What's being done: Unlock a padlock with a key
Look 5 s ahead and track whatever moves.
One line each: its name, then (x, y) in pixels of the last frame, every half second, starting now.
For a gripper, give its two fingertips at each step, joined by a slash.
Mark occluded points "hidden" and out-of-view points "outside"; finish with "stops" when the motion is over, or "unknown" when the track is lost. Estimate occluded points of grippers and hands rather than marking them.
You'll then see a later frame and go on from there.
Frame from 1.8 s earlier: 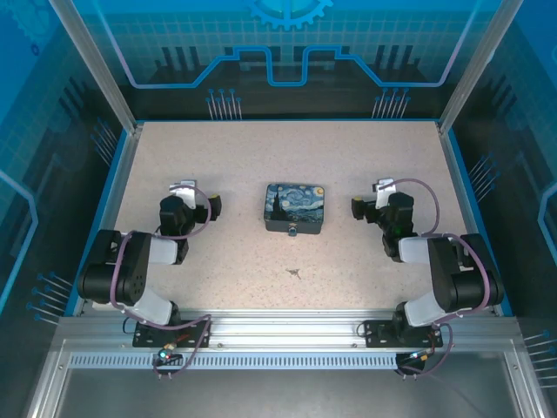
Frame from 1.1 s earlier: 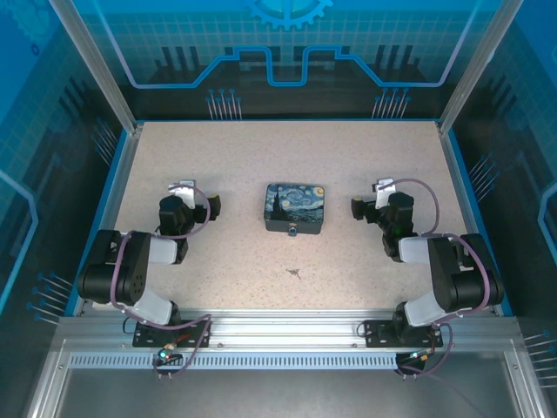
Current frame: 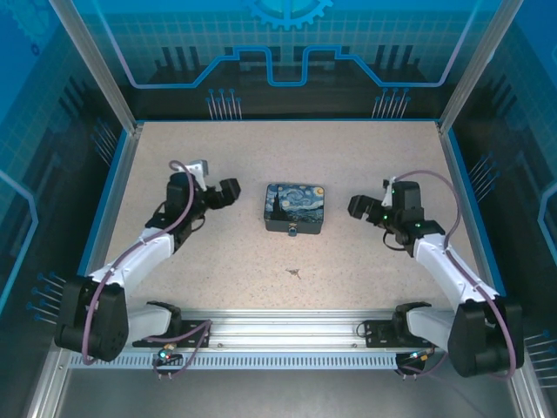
robot's left gripper: (204, 184)/(232, 179) (239, 209)/(263, 203) (233, 207)/(258, 200) (231, 206)/(256, 200) (228, 210)/(253, 203) (227, 213)/(252, 205) (227, 213)/(251, 204) (227, 213)/(251, 204) (227, 213)/(251, 204) (230, 215)/(254, 206) (232, 216)/(256, 206)
robot's right gripper: (354, 200)/(380, 210) (311, 242)/(335, 245) (297, 229)/(322, 234) (290, 220)/(315, 225) (289, 234)/(308, 233) (282, 270)/(294, 262) (287, 275)/(297, 266) (289, 274)/(292, 272) (295, 263)/(296, 262) (297, 259)/(298, 259) (295, 263)/(312, 257)

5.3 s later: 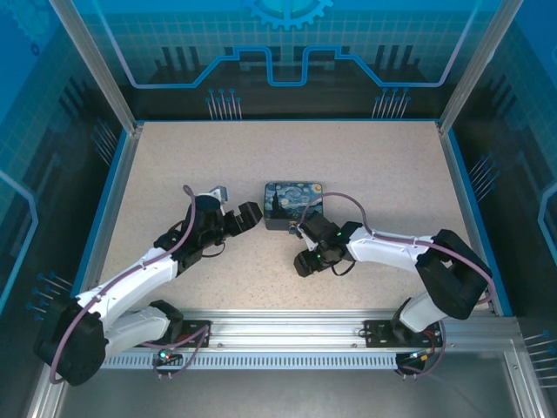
robot's left gripper: (232, 216)/(256, 206) (232, 216)/(256, 207) (232, 218)/(255, 208) (232, 218)/(255, 208) (235, 221)/(258, 211) (247, 225)/(268, 213) (248, 224)/(269, 212) (248, 224)/(269, 212) (249, 223)/(269, 211) (249, 223)/(269, 211) (249, 220)/(270, 206)
robot's right gripper: (298, 265)/(314, 260) (296, 260)/(310, 255) (298, 263)/(306, 260) (301, 262)/(302, 261) (307, 258)/(308, 258) (309, 262)/(309, 262) (310, 270)/(322, 268) (308, 265)/(321, 263) (308, 269)/(318, 265) (309, 269)/(318, 266) (312, 269)/(314, 268)

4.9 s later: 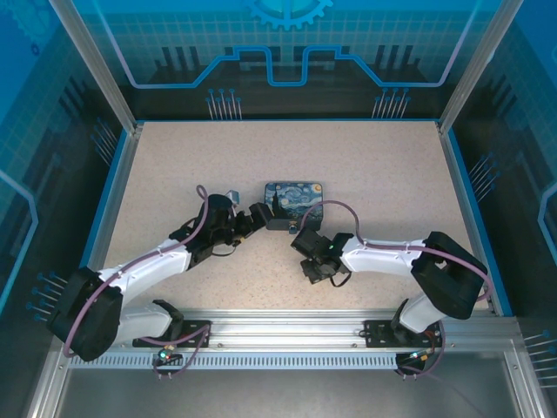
small metal keys on a ring: hidden hidden hidden hidden hidden hidden hidden (311, 260) (307, 253) (303, 249) (303, 247)
robot's left gripper: (249, 223)/(269, 210) (251, 213)/(271, 196) (253, 201)/(268, 175) (259, 191)/(271, 162) (256, 185)/(268, 153) (250, 182)/(262, 151) (240, 219)/(257, 196) (256, 224)/(275, 208) (286, 221)/(295, 214) (301, 227)/(307, 223) (306, 228)/(310, 224)
robot's right gripper: (311, 269)/(315, 268) (308, 267)/(309, 266) (312, 269)/(313, 269) (308, 276)/(319, 274) (310, 278)/(315, 276) (309, 275)/(310, 275) (312, 270)/(312, 270) (311, 265)/(312, 265) (308, 250)/(308, 250) (304, 246)/(305, 246) (304, 245)/(304, 245)

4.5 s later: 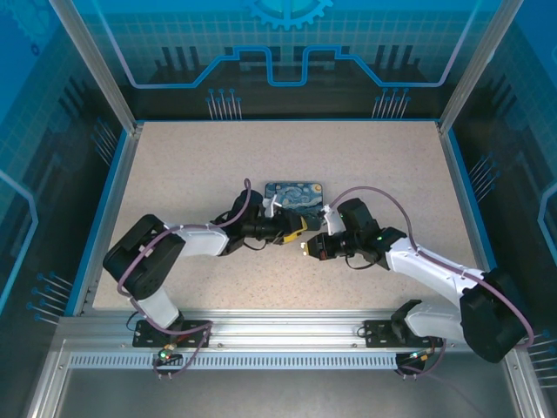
robot's left gripper: (301, 227)/(307, 222) (306, 228)/(310, 224) (299, 234)/(306, 227) (298, 239)/(305, 225) (307, 242)/(312, 226) (308, 235)/(310, 223) (308, 233)/(310, 224) (309, 239)/(313, 224) (311, 234)/(313, 224) (310, 232)/(311, 225) (309, 230)/(309, 230)

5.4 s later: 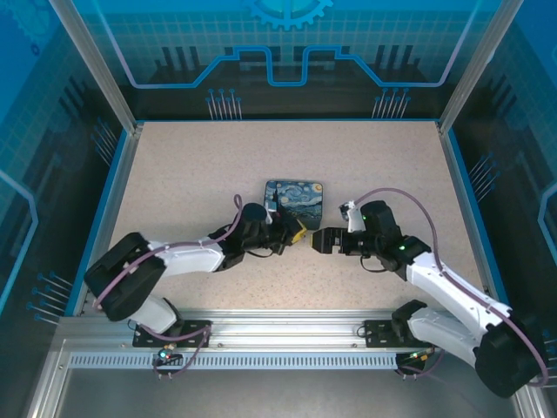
small metal keys on a ring: (305, 236) (298, 217) (292, 199) (288, 187) (289, 187) (290, 186) (291, 186) (291, 186) (292, 189) (303, 202) (309, 214)
robot's left gripper: (304, 224)/(304, 223) (292, 198)/(292, 198) (277, 185)/(277, 185) (281, 179)/(281, 179) (282, 179)/(282, 179) (282, 178)/(282, 178) (283, 179)/(283, 179) (282, 179)/(282, 179) (280, 183)/(285, 176) (241, 184)/(258, 173) (259, 216)/(281, 211)
robot's right gripper: (311, 236)/(332, 238) (319, 215)/(335, 226) (317, 187)/(320, 198) (295, 183)/(297, 191) (293, 182)/(293, 187) (293, 184)/(293, 187) (292, 187)/(292, 189) (292, 188)/(292, 189) (293, 189)/(293, 189) (316, 193)/(316, 193) (313, 211)/(313, 211)

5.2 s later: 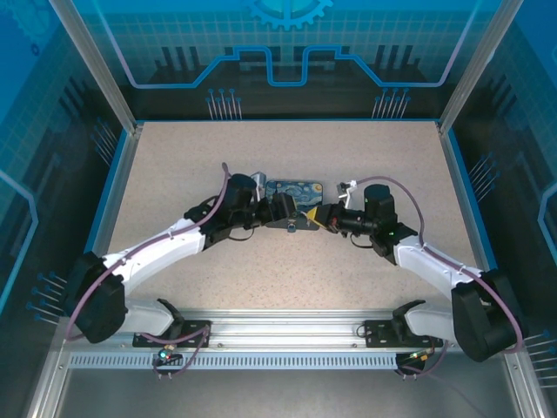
small metal keys on a ring: (305, 216) (303, 214) (304, 213) (305, 214) (311, 214) (316, 210) (310, 201) (307, 198) (308, 198) stops
Starry Night tin box: (293, 205) (293, 205) (293, 205) (293, 205) (293, 205) (293, 205) (295, 201) (298, 196) (301, 194) stops
robot's left gripper: (269, 208)/(291, 201) (276, 208)/(298, 199) (279, 210)/(300, 201) (278, 214)/(298, 205) (262, 198)/(283, 187) (269, 230)/(289, 228) (282, 222)/(300, 224) (290, 214)/(307, 216) (298, 213)/(312, 213) (301, 212)/(316, 211) (306, 214)/(318, 212)
robot's right gripper: (309, 212)/(309, 212) (306, 212)/(306, 212) (307, 208)/(308, 208) (308, 206)/(308, 206) (317, 214)/(317, 215) (319, 203)/(320, 203) (313, 196)/(313, 197) (311, 192)/(311, 192) (312, 192)/(312, 192) stops

